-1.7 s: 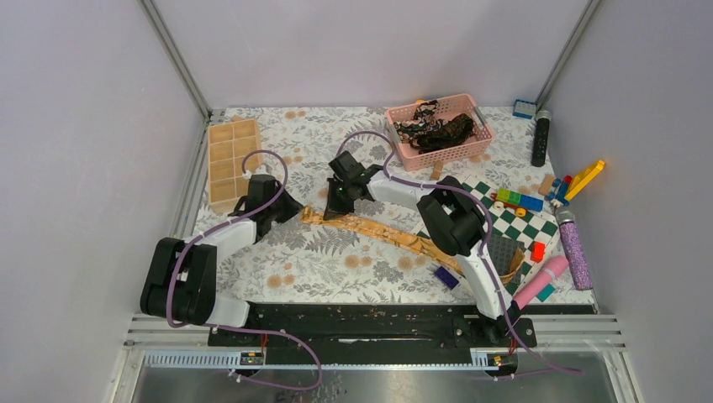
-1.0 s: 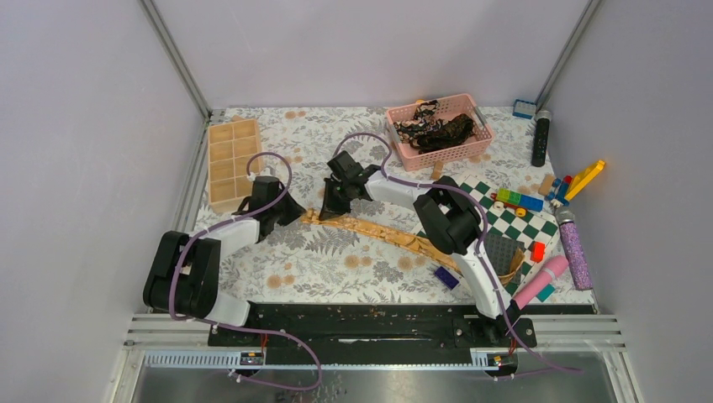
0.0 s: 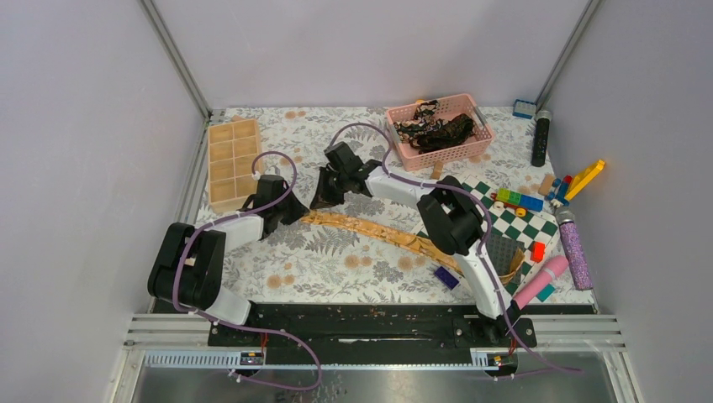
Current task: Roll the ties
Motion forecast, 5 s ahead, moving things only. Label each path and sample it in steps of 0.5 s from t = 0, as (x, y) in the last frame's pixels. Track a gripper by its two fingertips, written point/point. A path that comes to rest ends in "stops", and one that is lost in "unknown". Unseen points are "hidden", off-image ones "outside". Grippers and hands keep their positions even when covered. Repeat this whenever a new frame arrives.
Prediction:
robot's left gripper: (307, 210)/(308, 210) (307, 210)/(308, 210) (302, 206)/(309, 201) (299, 212)/(308, 206) (301, 217)/(307, 213) (305, 214)/(306, 213) (309, 212)/(310, 212) (302, 211)/(304, 210) (306, 211)/(308, 211) (316, 214)/(317, 214) (320, 216)/(322, 216)
robot's right gripper: (312, 207)/(312, 207) (315, 213)/(315, 213) (316, 214)/(316, 214) (317, 214)/(317, 214) (317, 214)/(317, 214) (317, 214)/(317, 214) (324, 205)/(328, 206) (347, 207)/(351, 208) (350, 208)/(354, 210) (357, 207)/(361, 208) (360, 208)/(364, 209)

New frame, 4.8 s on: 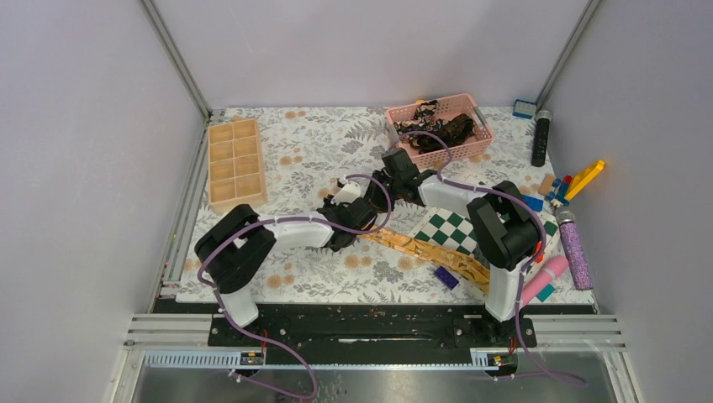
robot's right gripper: (359, 208)/(363, 209) (360, 207)/(364, 209) (360, 211)/(360, 211) (357, 221)/(357, 221) (352, 223)/(352, 223) (347, 226)/(347, 226) (348, 226)/(348, 226) (354, 230)/(354, 230) (361, 219)/(363, 220) stops

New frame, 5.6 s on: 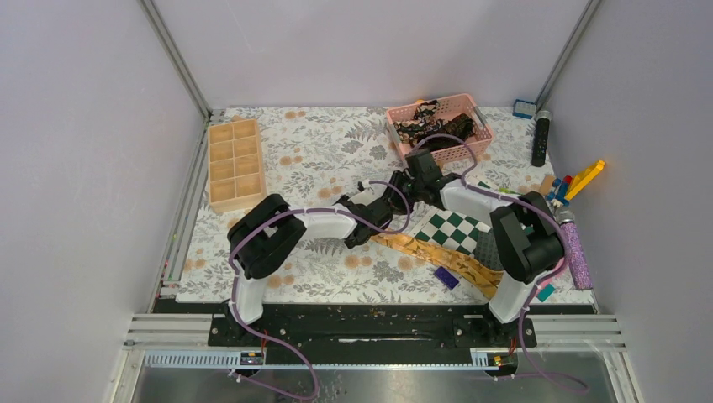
robot's left gripper: (319, 214)/(320, 215) (318, 214)/(319, 215) (316, 216)/(317, 217) (319, 219)/(320, 220) (320, 218)/(322, 220) (321, 213)/(325, 217) (323, 214)/(326, 216) (327, 217)/(327, 218) (330, 222)/(333, 224) stops
robot's right gripper: (375, 207)/(381, 210) (398, 196)/(407, 199) stops

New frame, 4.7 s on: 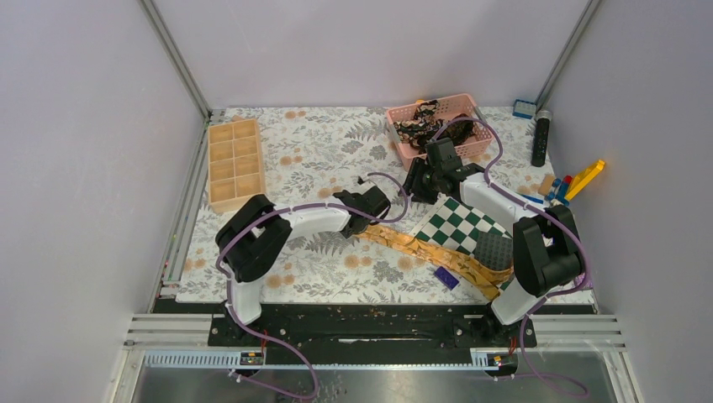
robot's left gripper: (327, 217)/(334, 221) (329, 213)/(336, 218) (319, 195)/(329, 197) (291, 208)/(298, 206) (299, 212)/(304, 210) (304, 213)/(308, 211) (304, 212)/(308, 211) (302, 212)/(306, 210) (292, 207)/(296, 205) (270, 204)/(277, 199) (258, 208)/(268, 200)
robot's right gripper: (399, 194)/(411, 198) (399, 194)/(411, 199) (389, 190)/(403, 196) (344, 188)/(358, 191) (337, 190)/(340, 190) (328, 216)/(329, 216) (330, 223)/(331, 223) (333, 224)/(336, 225) (322, 207)/(331, 206) (313, 209)/(329, 193) (312, 227)/(323, 204)

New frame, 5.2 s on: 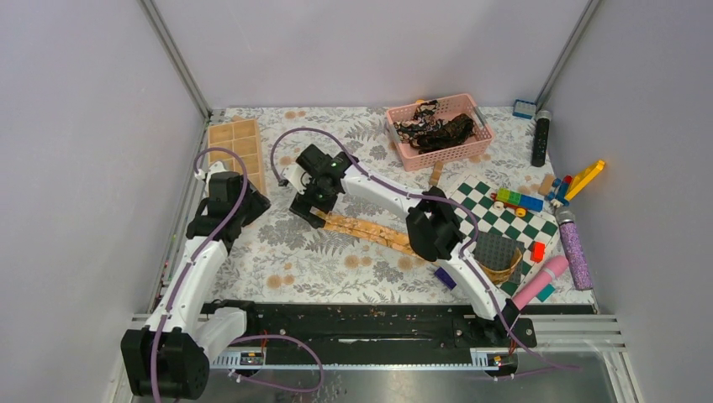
robot's left gripper: (256, 208)/(266, 200) (255, 211)/(265, 203) (254, 213)/(264, 204) (253, 213)/(264, 204) (253, 213)/(263, 204) (253, 213)/(263, 204) (254, 211)/(265, 202) (268, 206)/(279, 197) (285, 208)/(296, 200) (295, 212)/(307, 205) (308, 216)/(320, 210)
robot's right gripper: (315, 227)/(325, 204) (316, 235)/(325, 213) (317, 231)/(325, 212) (319, 228)/(325, 213) (319, 227)/(322, 218) (316, 233)/(325, 211) (296, 208)/(313, 188) (320, 218)/(324, 217) (324, 218)/(327, 218) (329, 225)/(331, 225) (333, 227)/(334, 227)

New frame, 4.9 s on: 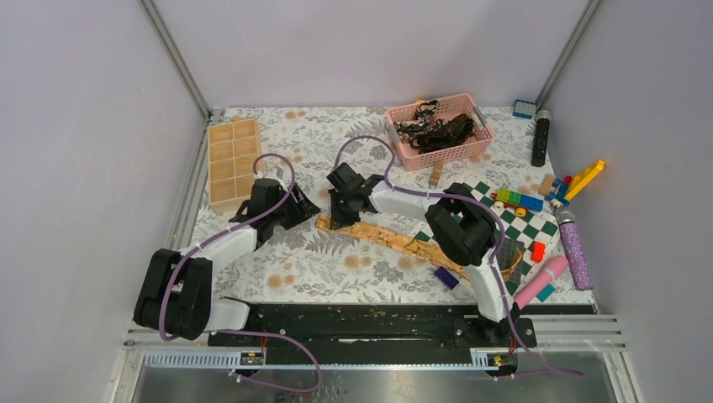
robot's left gripper: (306, 216)/(318, 209) (312, 218)/(324, 213) stops
robot's right gripper: (332, 227)/(334, 227) (335, 224)/(336, 224) (332, 224)/(334, 225) (330, 224)/(331, 225) (336, 214)/(343, 215) (355, 212)/(357, 212) (353, 218)/(355, 218) (351, 222)/(353, 222) (345, 218)/(354, 218) (338, 209)/(340, 209) (336, 219)/(336, 219)

